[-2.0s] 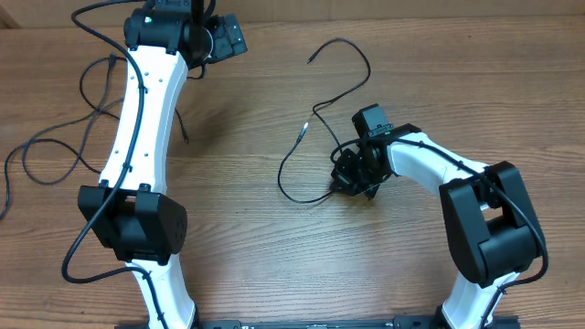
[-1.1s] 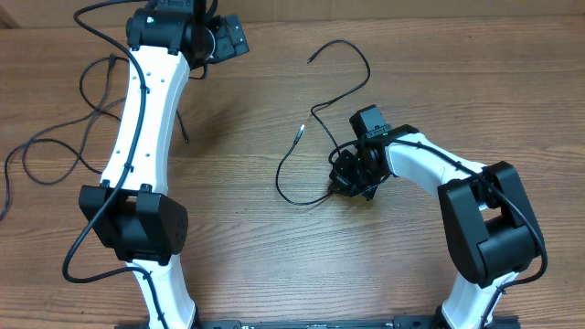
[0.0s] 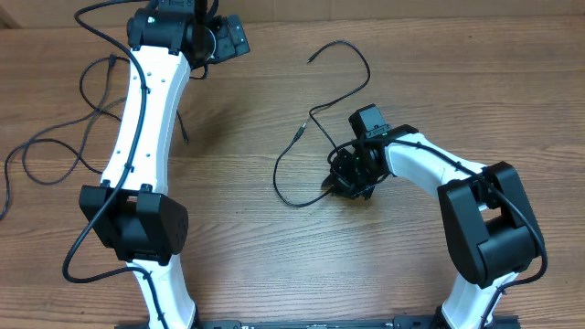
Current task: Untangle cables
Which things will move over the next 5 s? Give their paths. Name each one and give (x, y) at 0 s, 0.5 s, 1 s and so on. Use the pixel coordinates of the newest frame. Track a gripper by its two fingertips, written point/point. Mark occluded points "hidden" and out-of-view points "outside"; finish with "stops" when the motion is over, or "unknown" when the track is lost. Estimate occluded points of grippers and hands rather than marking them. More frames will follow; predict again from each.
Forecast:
robot's left gripper: (195, 61)/(238, 43) (195, 61)/(238, 43) (195, 61)/(238, 43) (209, 61)/(253, 46) (232, 68)/(276, 56) (268, 79)/(309, 75) (302, 99)/(322, 99) (307, 112)/(325, 112) (308, 118)/(324, 117) stops
robot's right gripper: (326, 187)/(334, 193) (312, 179)/(339, 199) (331, 178)/(361, 199) (358, 164)/(390, 188) (372, 162)/(405, 186) (378, 159)/(409, 186) (406, 159)/(434, 189) stops

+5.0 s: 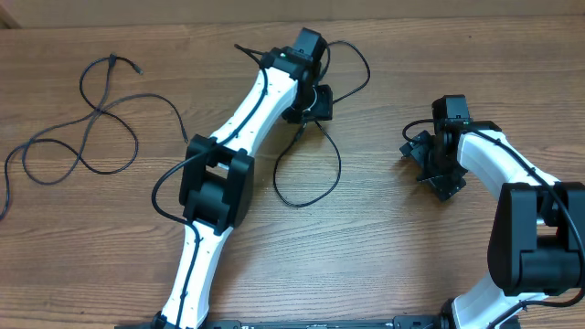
short black cable with silver plug: (321, 127) (321, 127) (321, 127) (321, 127) (321, 127) (320, 126) (311, 126) (299, 123) (293, 121) stops
robot's left gripper: (307, 118)/(328, 116) (305, 117)/(322, 110) (309, 121)/(326, 112) (317, 124)/(327, 119) (313, 122)/(322, 118) (317, 120)/(317, 120) (300, 118)/(300, 118) (280, 113)/(280, 113) (260, 111)/(276, 112) (257, 82)/(288, 85) (304, 48)/(304, 48)

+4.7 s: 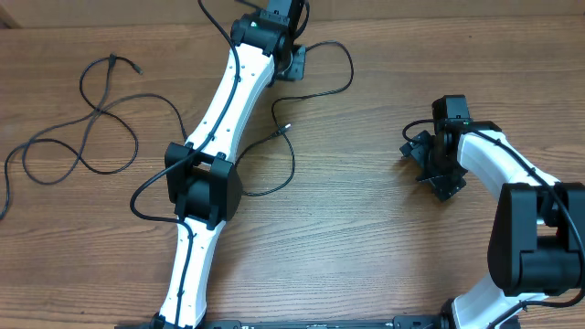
short black cable with silver plug: (292, 121) (292, 121) (292, 121) (291, 124) (288, 132) (284, 143) (280, 155) (277, 163) stops
robot's left gripper: (280, 68)/(288, 68) (317, 53)/(317, 53) (333, 80)/(333, 80) (331, 98)/(332, 98) (322, 116)/(322, 116) (310, 138)/(312, 139) (290, 143)/(296, 149) (276, 125)/(287, 145) (258, 115)/(271, 134) (263, 123)/(275, 141) (264, 142)/(267, 147)

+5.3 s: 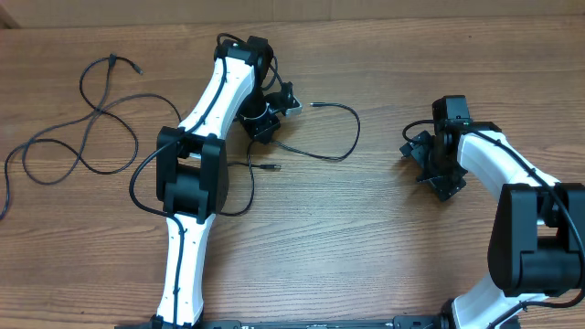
short black cable with silver plug: (276, 160) (276, 154) (275, 147) (229, 127) (172, 103) (123, 88) (106, 106) (101, 111) stops
robot's left gripper: (266, 140)/(267, 141) (260, 142)/(264, 147) (263, 136)/(263, 136) (254, 31)/(254, 31) (147, 13)/(147, 13) (71, 71)/(72, 71) (65, 92)/(65, 92) (82, 124)/(82, 123) (90, 134)/(99, 124) (93, 145)/(117, 115) (101, 138)/(122, 106)

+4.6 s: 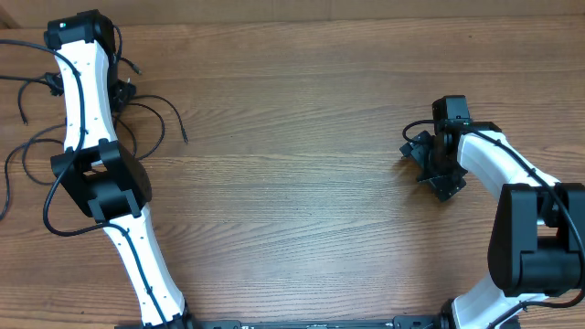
robot's left gripper: (96, 145)/(119, 114) (101, 136)/(122, 103) (101, 133)/(121, 100) (101, 133)/(121, 100) (101, 133)/(121, 100) (101, 133)/(121, 100) (101, 133)/(121, 100) (101, 133)/(121, 100) (101, 133)/(121, 100) (101, 133)/(121, 100) (93, 126)/(114, 90)

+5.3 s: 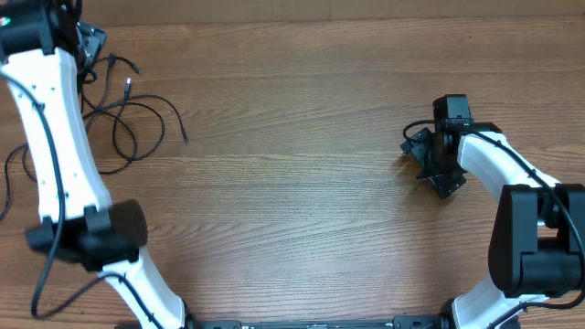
robot's left gripper: (64, 102)/(84, 53) (118, 82)/(148, 34) (170, 129)/(207, 97) (181, 131)/(215, 97) (213, 115)/(252, 89) (215, 122)/(251, 98) (210, 139)/(243, 116) (186, 179)/(217, 155) (178, 200)/(208, 177) (169, 216)/(202, 193) (167, 200)/(213, 194)

